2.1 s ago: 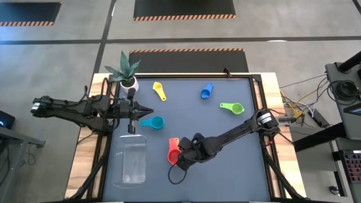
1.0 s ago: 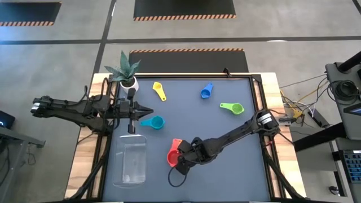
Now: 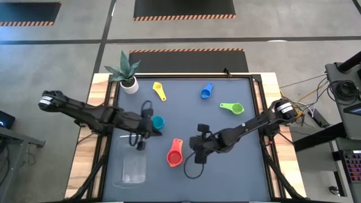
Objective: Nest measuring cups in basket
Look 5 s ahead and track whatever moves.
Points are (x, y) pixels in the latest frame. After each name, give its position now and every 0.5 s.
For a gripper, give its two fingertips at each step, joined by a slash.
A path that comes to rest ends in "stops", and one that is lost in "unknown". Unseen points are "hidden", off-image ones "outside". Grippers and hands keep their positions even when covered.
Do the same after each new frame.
robot's left gripper: (162, 135)/(162, 135) (168, 143)/(168, 143) (168, 143)/(168, 143) (170, 143)/(170, 143) (169, 142)/(169, 142) (170, 143)/(170, 143) (173, 144)/(173, 144) (172, 144)/(172, 144) (171, 138)/(171, 138) (168, 128)/(168, 128) (161, 122)/(161, 122)
robot's right gripper: (191, 143)/(191, 143) (187, 141)/(187, 141) (186, 143)/(186, 143) (183, 145)/(183, 145) (181, 145)/(181, 145) (181, 145)/(181, 145) (182, 145)/(182, 145) (182, 146)/(182, 146) (189, 141)/(189, 141) (194, 131)/(194, 131) (190, 128)/(190, 127)

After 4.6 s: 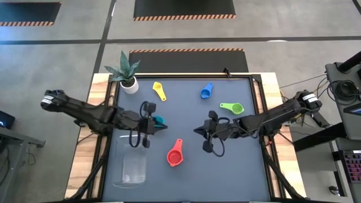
teal measuring cup: (153, 122) (153, 122) (153, 122) (153, 122) (153, 122) (153, 122) (153, 122) (153, 123) (153, 123) (154, 121) (161, 120)
robot's left gripper: (167, 127)/(167, 127) (159, 120)/(159, 120) (154, 116)/(154, 116) stops
robot's right gripper: (194, 131)/(194, 130) (189, 126)/(189, 126) (176, 123)/(176, 123) (160, 121)/(160, 121) (153, 117)/(153, 117) (150, 119)/(150, 117) (154, 120)/(153, 114) (155, 119)/(155, 115) (155, 117)/(155, 117) (157, 115)/(157, 115) (164, 116)/(164, 116)

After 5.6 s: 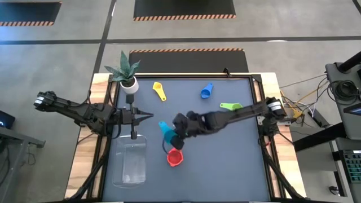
teal measuring cup: (168, 133) (171, 138) (173, 145) (172, 151) (174, 152) stops
robot's right gripper: (174, 130)/(174, 130) (177, 137)/(177, 137) (179, 146)/(179, 146) (179, 152)/(179, 152) (181, 153)/(181, 153) (181, 154)/(181, 154) (180, 153)/(182, 152) (181, 150)/(182, 150) (189, 139)/(189, 139) (200, 119)/(200, 119) (209, 111)/(209, 111)

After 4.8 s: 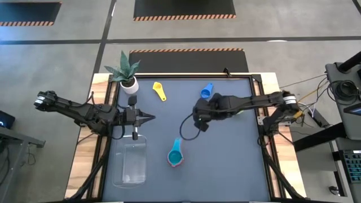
green measuring cup: (233, 108) (233, 108) (233, 108) (233, 108) (233, 108) (232, 107) (226, 108) (207, 116) (187, 130) (176, 142) (172, 148)
robot's right gripper: (204, 112)/(204, 112) (221, 111)/(221, 111) (234, 110)/(234, 109) (231, 112)/(234, 108) (231, 112)/(233, 108) (233, 111)/(233, 111) (227, 112)/(227, 111) (205, 122)/(205, 122) (185, 139)/(185, 139) (177, 149)/(177, 149) (176, 152)/(176, 152)

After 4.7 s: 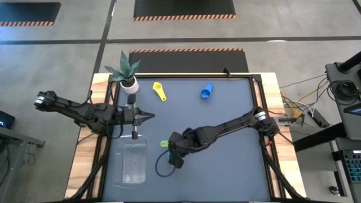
green measuring cup: (173, 145) (172, 149) (171, 153) (171, 155) stops
robot's left gripper: (155, 115)/(155, 115) (155, 115)/(155, 115) (155, 115)/(155, 115) (155, 115)/(155, 115) (155, 115)/(155, 115) (155, 115)/(155, 115) (155, 115)/(155, 115) (155, 117)/(155, 117) (160, 128)/(160, 128) (170, 143)/(170, 143) (165, 158)/(165, 158)
robot's right gripper: (177, 150)/(177, 150) (176, 154)/(176, 154) (175, 158)/(175, 158) (174, 158)/(174, 158) (175, 160)/(175, 160) (174, 160)/(174, 160) (173, 162)/(174, 159) (178, 155)/(179, 150) (187, 150)/(187, 148) (192, 143)/(191, 142) (193, 138)/(193, 137)

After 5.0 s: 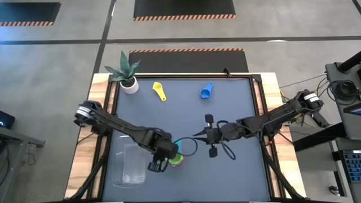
green measuring cup: (170, 157) (170, 156) (171, 155) (171, 154) (171, 154) (173, 153) (174, 152) stops
robot's left gripper: (165, 158)/(165, 158) (163, 163)/(163, 163) (164, 159)/(164, 159) (167, 149)/(167, 149) (168, 144)/(168, 144) (165, 149)/(165, 149) (170, 143)/(170, 143) (168, 146)/(168, 146) (173, 145)/(173, 145) (172, 142)/(172, 142) (174, 139)/(174, 139)

